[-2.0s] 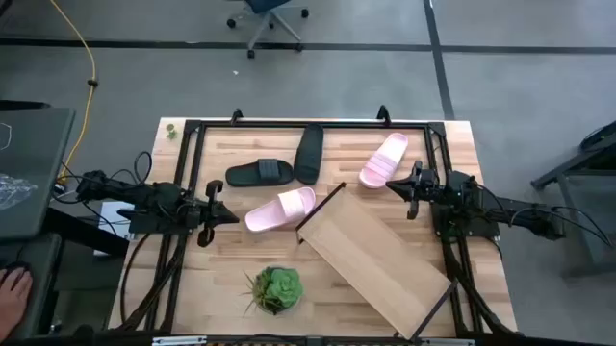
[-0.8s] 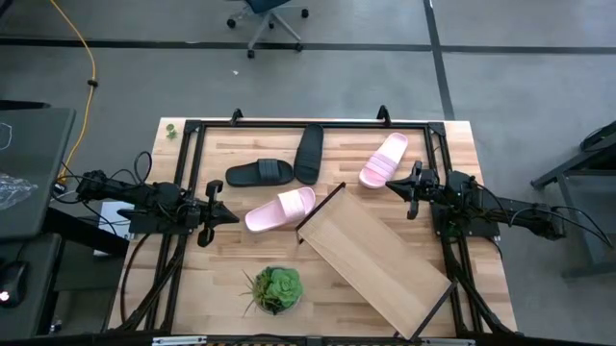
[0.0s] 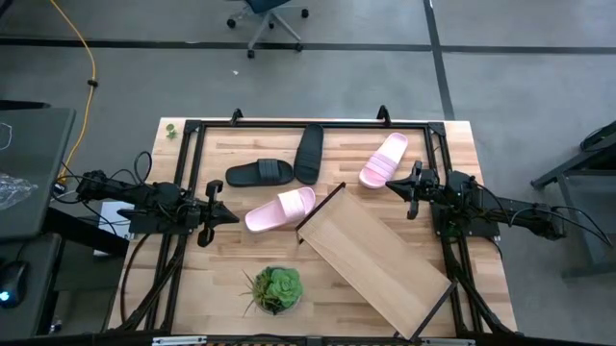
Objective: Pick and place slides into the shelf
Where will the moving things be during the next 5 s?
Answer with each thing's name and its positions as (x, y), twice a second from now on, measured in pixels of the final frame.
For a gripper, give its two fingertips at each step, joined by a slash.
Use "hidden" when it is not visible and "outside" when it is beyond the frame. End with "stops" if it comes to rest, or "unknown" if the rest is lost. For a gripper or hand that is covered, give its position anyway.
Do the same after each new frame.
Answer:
robot's left gripper: (239, 222)/(239, 222) (239, 222)/(239, 222) (239, 222)/(239, 222) (238, 218)/(238, 218) (234, 200)/(234, 200) (226, 181)/(226, 181) (213, 162)/(213, 162) (214, 149)/(214, 149) (220, 146)/(220, 146) (229, 151)/(229, 151) (237, 155)/(237, 155)
robot's right gripper: (385, 184)/(385, 184) (385, 184)/(385, 184) (385, 184)/(385, 184) (386, 181)/(386, 181) (392, 166)/(392, 166) (402, 155)/(402, 155) (415, 141)/(415, 141) (412, 126)/(412, 126) (400, 121)/(404, 119) (388, 126)/(391, 126) (393, 146)/(398, 144)

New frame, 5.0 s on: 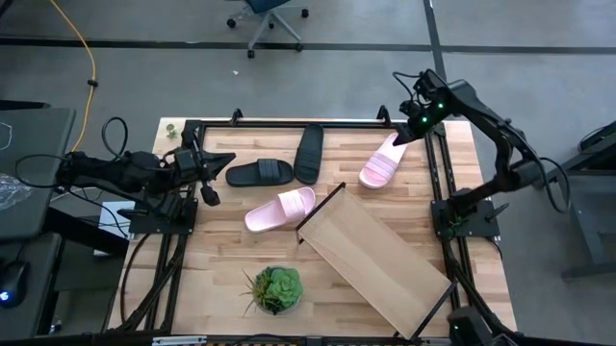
robot's left gripper: (237, 155)/(237, 155) (237, 155)/(237, 155) (237, 155)/(237, 156) (237, 156)/(237, 156) (242, 161)/(242, 161) (246, 164)/(246, 164) stops
robot's right gripper: (393, 146)/(398, 144) (393, 146)/(398, 143) (391, 152)/(395, 148) (389, 159)/(393, 155) (388, 157)/(392, 152) (387, 159)/(391, 154) (386, 161)/(389, 157) (384, 164)/(387, 159) (385, 164)/(386, 161) (386, 163)/(386, 163) (390, 160)/(390, 160)

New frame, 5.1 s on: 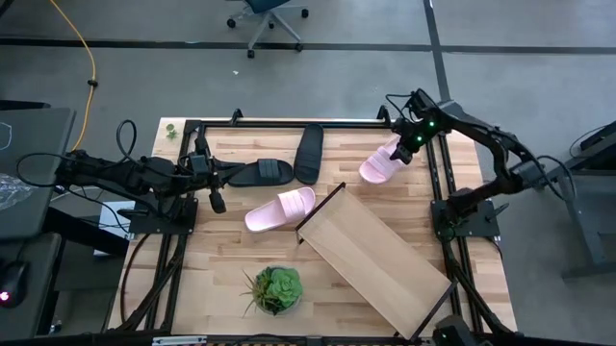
pink slide sandal: (386, 159) (390, 150) (397, 148) (404, 160) (412, 172) (418, 183) (422, 190) (424, 192) (419, 176) (412, 144) (410, 123)
robot's left gripper: (246, 165)/(246, 166) (246, 166)/(246, 166) (246, 166)/(246, 167) (247, 167)/(247, 167) (254, 172)/(254, 172) stops
robot's right gripper: (391, 158)/(391, 158) (395, 150)/(395, 150) (403, 150)/(403, 150) (416, 162)/(416, 162) (425, 175)/(425, 175) (429, 180)/(429, 180) (431, 186)/(431, 186) (435, 192)/(435, 192) (428, 172)/(428, 172) (416, 143)/(416, 143) (416, 122)/(416, 122)

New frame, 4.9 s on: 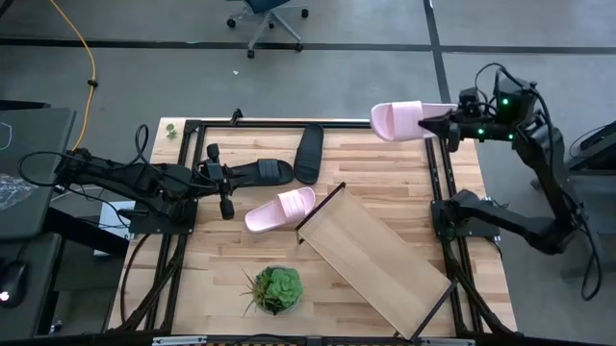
pink slide sandal: (414, 121) (394, 130) (378, 160) (373, 204) (375, 233) (376, 262) (389, 257) (397, 260) (398, 273) (399, 284) (402, 290)
robot's left gripper: (255, 175)/(255, 175) (255, 175)/(255, 175) (256, 178)/(256, 178) (256, 182)/(256, 182) (257, 195)/(257, 195) stops
robot's right gripper: (417, 123)/(417, 123) (400, 132)/(400, 132) (388, 165)/(388, 165) (383, 208)/(383, 208) (374, 250)/(374, 250) (389, 265)/(389, 265) (402, 265)/(402, 265) (413, 258)/(413, 258) (410, 276)/(410, 276) (412, 285)/(412, 285) (416, 292)/(416, 292)

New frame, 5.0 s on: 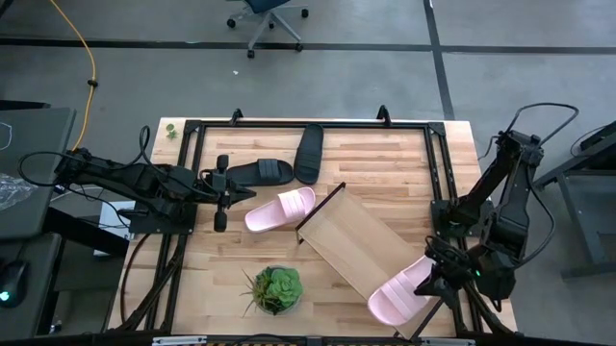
pink slide sandal: (402, 290) (405, 298) (406, 303) (407, 302) (407, 302) (408, 301) stops
robot's right gripper: (416, 292)/(416, 292) (417, 299)/(417, 299) (418, 304)/(418, 304) (419, 304)/(419, 304) (419, 304)/(419, 304) (420, 304)/(420, 302) (418, 301)/(420, 297) (421, 299)/(422, 295) (414, 263)/(415, 260) (407, 216)/(408, 214) (398, 186)/(400, 185)

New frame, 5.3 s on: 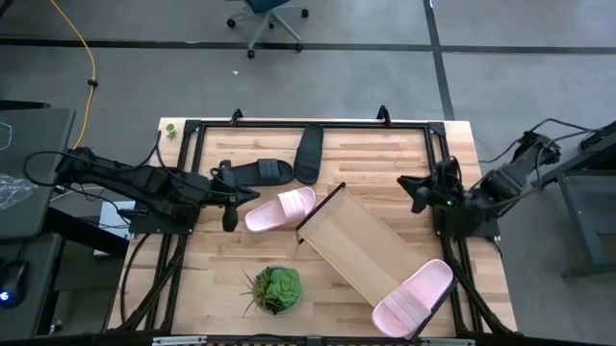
robot's left gripper: (260, 196)/(260, 196) (262, 194)/(262, 194) (265, 199)/(265, 199) (272, 195)/(272, 195) (273, 193)/(274, 194) (273, 196)/(277, 197) (278, 200)/(282, 200) (278, 197)/(282, 197) (279, 198)/(283, 198) (284, 200)/(288, 200) (289, 199)/(293, 200)
robot's right gripper: (398, 178)/(401, 176) (415, 155)/(417, 154) (412, 154)/(415, 153) (409, 152)/(411, 151) (400, 159)/(403, 158) stops

